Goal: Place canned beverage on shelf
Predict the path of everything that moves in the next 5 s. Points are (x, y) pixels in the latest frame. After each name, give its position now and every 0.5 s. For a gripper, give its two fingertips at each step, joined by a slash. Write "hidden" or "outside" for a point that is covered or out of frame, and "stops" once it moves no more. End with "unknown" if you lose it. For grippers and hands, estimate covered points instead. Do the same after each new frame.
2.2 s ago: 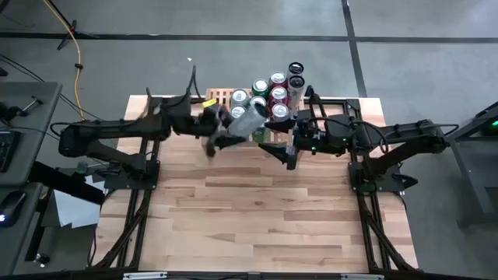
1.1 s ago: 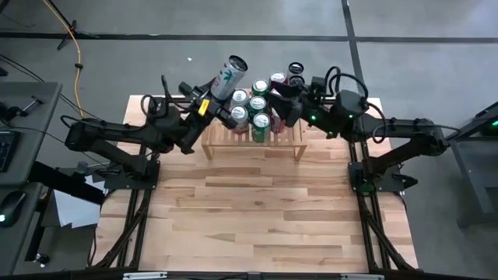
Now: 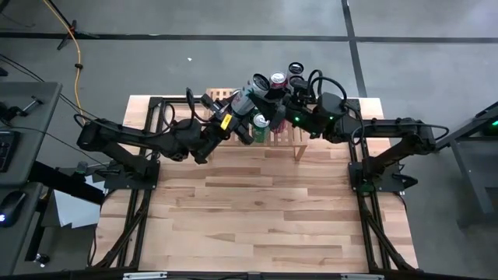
tall silver beverage can with black top: (250, 95) (250, 96) (279, 96) (308, 118) (311, 126) (310, 123) (307, 115) (300, 110) stops
robot's left gripper: (242, 92)/(254, 104) (243, 93)/(256, 107) (232, 95)/(247, 115) (221, 97)/(228, 117) (211, 91)/(217, 111) (213, 90)/(213, 109) (209, 75)/(208, 90) stops
robot's right gripper: (251, 93)/(256, 84) (252, 91)/(256, 85) (280, 85)/(285, 76) (306, 119)/(313, 109) (311, 123)/(316, 114) (309, 120)/(313, 112) (307, 114)/(309, 105) (300, 106)/(300, 98) stops

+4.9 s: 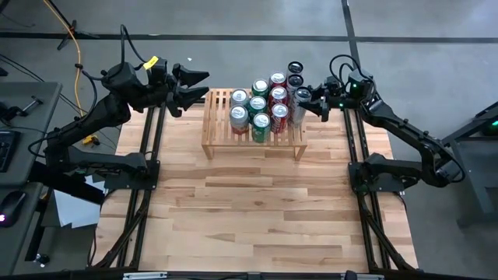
robot's left gripper: (209, 74)/(209, 88) (209, 74)/(209, 88) (209, 74)/(209, 88) (209, 74)/(209, 88) (209, 74)/(209, 88) (209, 74)/(209, 88) (209, 75)/(209, 88) (217, 94)/(214, 112) (211, 119)/(209, 127) (196, 137)/(196, 137) (199, 140)/(199, 140)
robot's right gripper: (299, 103)/(301, 94) (297, 106)/(298, 96) (297, 106)/(298, 95) (297, 106)/(298, 95) (297, 108)/(298, 92) (298, 105)/(300, 89) (305, 94)/(305, 79) (308, 89)/(305, 80) (311, 93)/(307, 86) (308, 100)/(308, 100) (315, 130)/(315, 130)

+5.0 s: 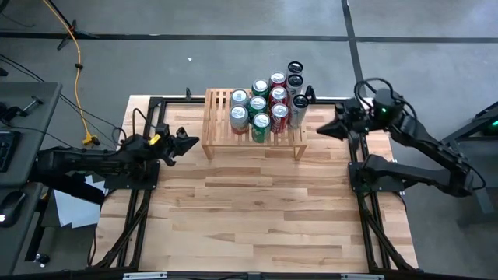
robot's left gripper: (199, 140)/(199, 140) (204, 144)/(204, 144) (207, 147)/(207, 148) (207, 148)/(207, 148) (207, 148)/(207, 148) (207, 148)/(207, 148) (207, 148)/(207, 148) (207, 148)/(207, 148) (201, 148)/(201, 148) (190, 144)/(190, 144) (191, 152)/(191, 152)
robot's right gripper: (315, 130)/(315, 130) (332, 148)/(332, 148) (326, 148)/(326, 148) (318, 150)/(318, 150) (313, 156)/(313, 156) stops

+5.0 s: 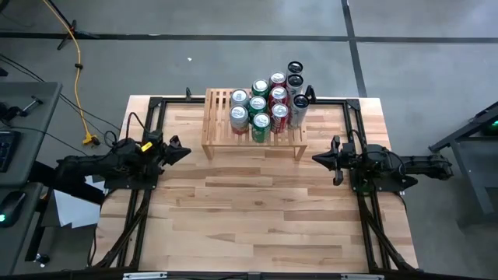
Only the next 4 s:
robot's left gripper: (191, 152)/(191, 152) (188, 150)/(188, 150) (186, 145)/(186, 145) (195, 171)/(195, 171) stops

